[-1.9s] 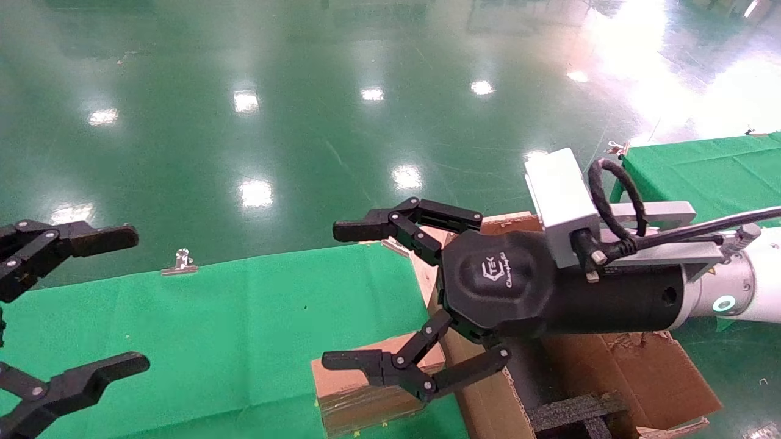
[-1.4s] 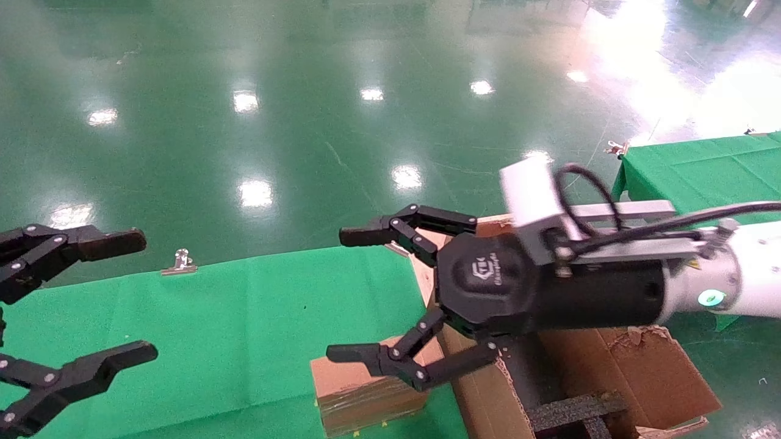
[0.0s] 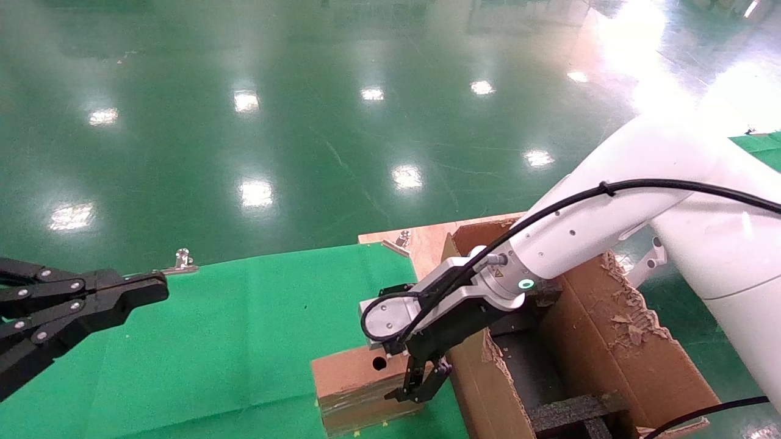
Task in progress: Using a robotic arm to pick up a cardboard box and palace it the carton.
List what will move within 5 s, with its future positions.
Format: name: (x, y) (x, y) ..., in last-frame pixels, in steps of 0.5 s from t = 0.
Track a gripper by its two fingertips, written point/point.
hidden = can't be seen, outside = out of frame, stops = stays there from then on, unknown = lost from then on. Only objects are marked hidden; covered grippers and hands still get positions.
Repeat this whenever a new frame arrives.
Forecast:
small brown cardboard box: (376, 384) (376, 384) (376, 384) (376, 380) (372, 334) (368, 252) (410, 230) (550, 217) (635, 260) (609, 264) (604, 277)
robot's left gripper: (74, 306)/(73, 299) (74, 306)/(73, 298) (73, 318)/(69, 287) (62, 348)/(55, 267) (48, 370)/(39, 257) stops
robot's right gripper: (389, 390)/(370, 333) (397, 391)/(377, 337) (395, 388)/(377, 341) (389, 380)/(378, 352) (381, 338)/(377, 325) (379, 252)/(374, 239) (433, 225)/(428, 213) (560, 217)/(558, 205) (642, 250)/(640, 239) (628, 256)/(629, 246) (618, 264)/(623, 259)

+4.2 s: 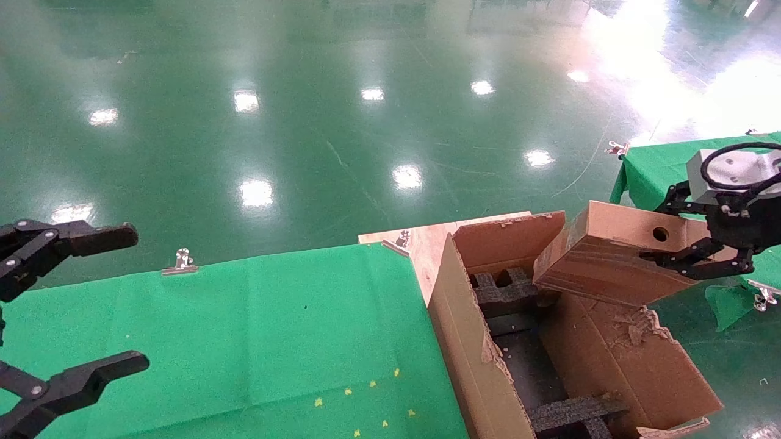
small brown cardboard box: (625, 254) (598, 271) (608, 280) (617, 290) (630, 306) (619, 313) (605, 321) (592, 329) (587, 335) (583, 341) (580, 346)
robot's right gripper: (645, 251)/(643, 240) (617, 260)/(619, 253) (624, 265)/(630, 262) (628, 275)/(634, 273) (635, 290)/(641, 288) (625, 297)/(631, 295) (610, 303)/(616, 300) (594, 311)/(600, 309) (586, 321)/(592, 319) (581, 332)/(586, 329) (579, 337)/(584, 335)

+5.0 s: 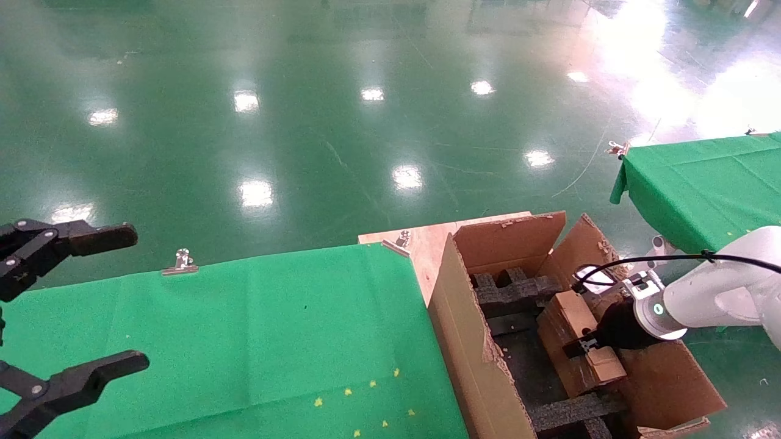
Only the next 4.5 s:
small brown cardboard box: (580, 346) (574, 349) (568, 352) stops
robot's right gripper: (579, 337)/(584, 335) (576, 335)/(584, 331) (573, 330)/(590, 319) (562, 285)/(590, 267) (490, 228)/(515, 204) (438, 232)/(460, 207) (396, 255)/(414, 222) (348, 287)/(362, 237) (322, 318)/(331, 246) (320, 341)/(326, 249)

